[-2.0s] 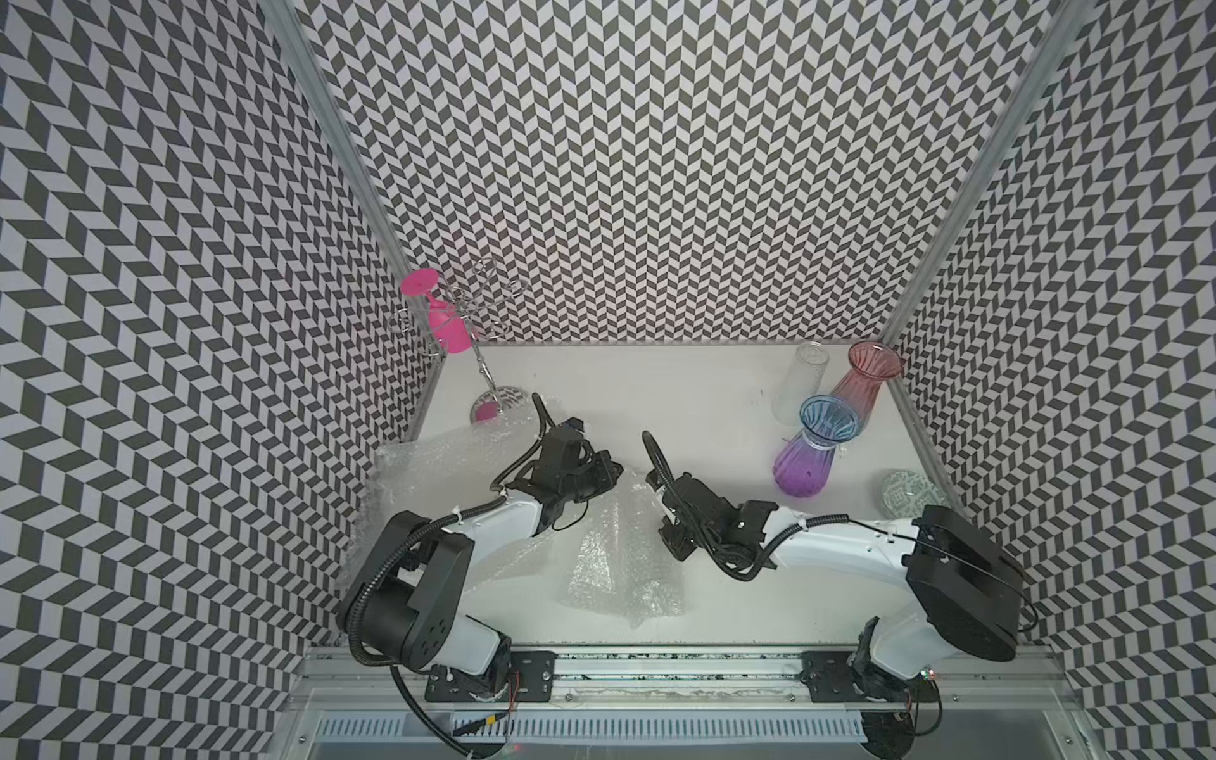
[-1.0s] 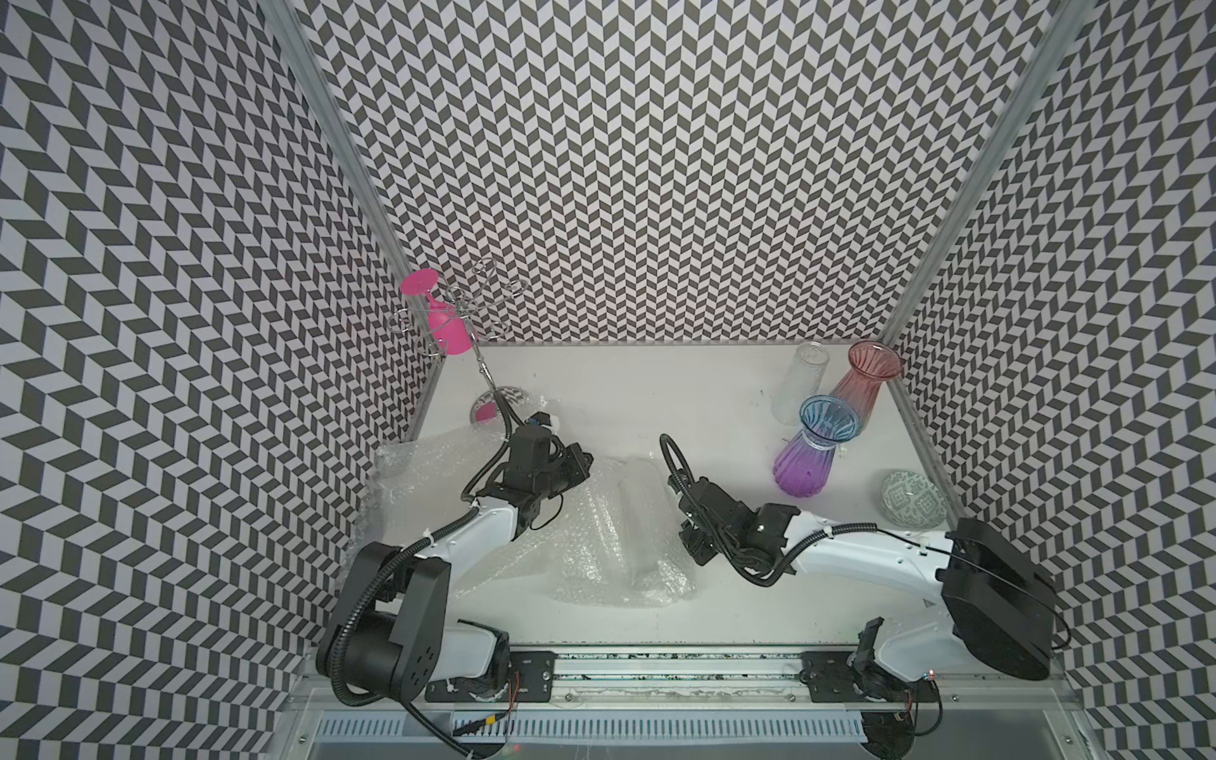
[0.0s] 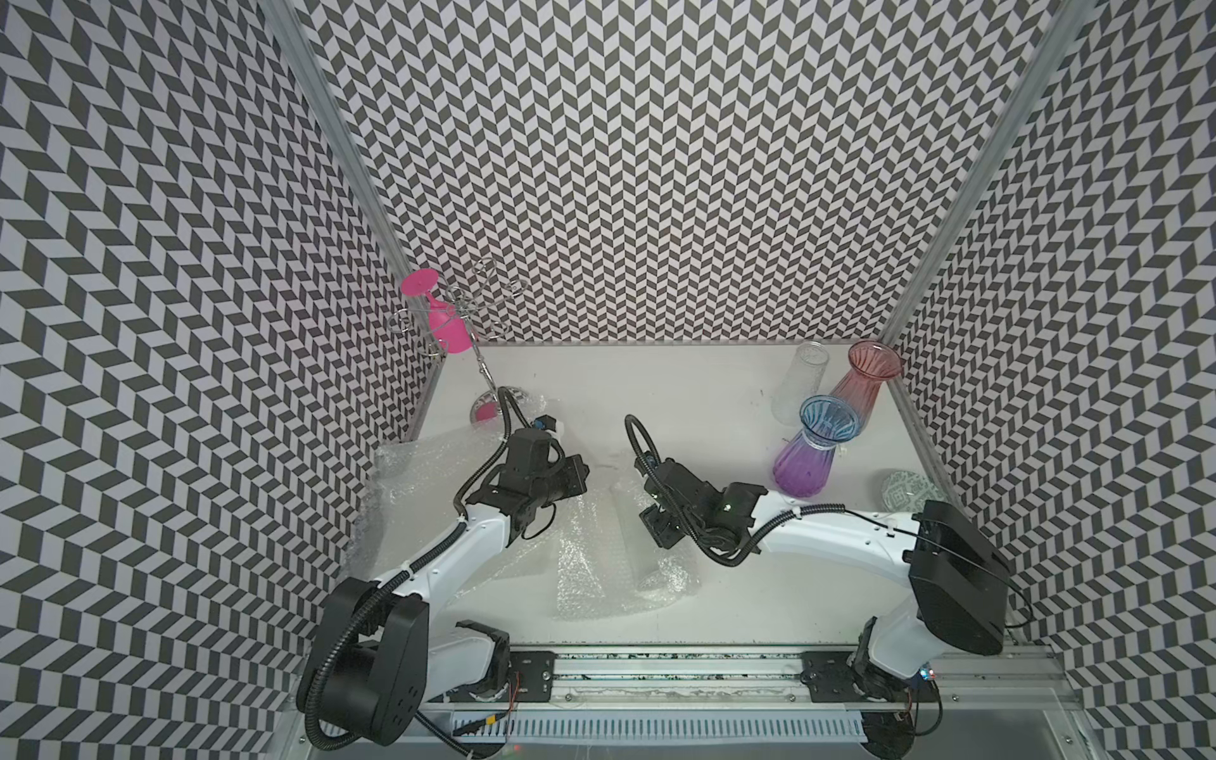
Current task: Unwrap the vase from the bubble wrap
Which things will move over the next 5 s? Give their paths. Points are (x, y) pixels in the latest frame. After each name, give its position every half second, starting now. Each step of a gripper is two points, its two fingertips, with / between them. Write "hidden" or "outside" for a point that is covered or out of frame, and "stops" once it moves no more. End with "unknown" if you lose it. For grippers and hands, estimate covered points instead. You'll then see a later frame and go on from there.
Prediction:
clear glass vase: (636, 528) (641, 527) (651, 527) (654, 529) (657, 530) (655, 515) (653, 501) (656, 474) (678, 431) (714, 389) (722, 412)
bubble wrap sheet: (621, 541) (629, 538) (643, 537) stops
robot's left gripper: (587, 470)/(588, 469) (585, 473)/(586, 473) (579, 482)/(579, 481) (576, 485)/(577, 485) (575, 498)/(576, 498) stops
robot's right gripper: (645, 517)/(669, 499) (679, 502)/(681, 500) (700, 494)/(722, 484) (641, 469)/(679, 444) (623, 506)/(656, 481) (617, 503)/(643, 482) (620, 497)/(645, 476) (622, 461)/(650, 439) (655, 410)/(686, 396) (702, 360)/(736, 354) (708, 385)/(740, 378)

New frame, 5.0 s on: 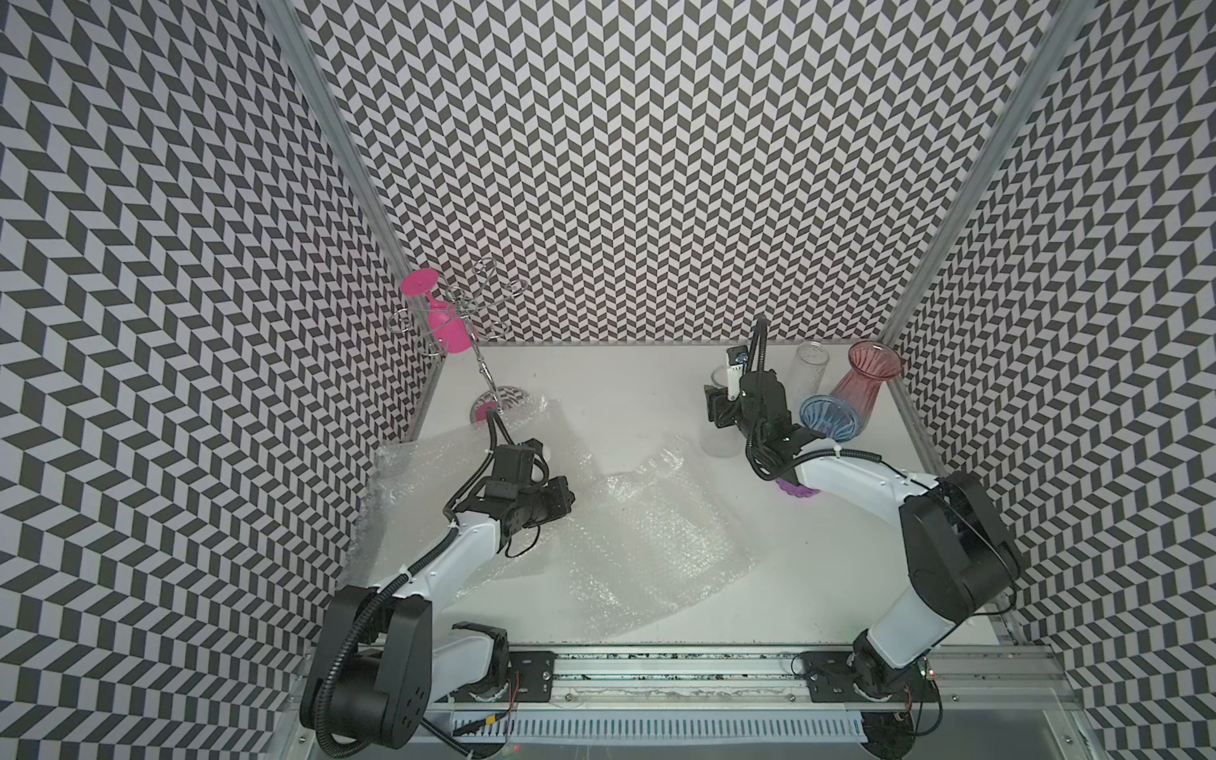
robot's left gripper: (573, 498)/(574, 498) (567, 498)/(577, 494) (553, 491)/(582, 482) (541, 474)/(583, 464) (536, 465)/(579, 459) (534, 449)/(579, 448) (516, 436)/(564, 432) (504, 452)/(552, 446) (490, 439)/(538, 432) stops
robot's right gripper: (708, 385)/(740, 378) (706, 392)/(738, 384) (707, 394)/(743, 385) (705, 382)/(753, 370) (707, 392)/(756, 377) (753, 449)/(806, 435) (806, 462)/(856, 468) (803, 469)/(854, 469) (803, 451)/(853, 451) (800, 442)/(849, 442) (807, 438)/(856, 442)

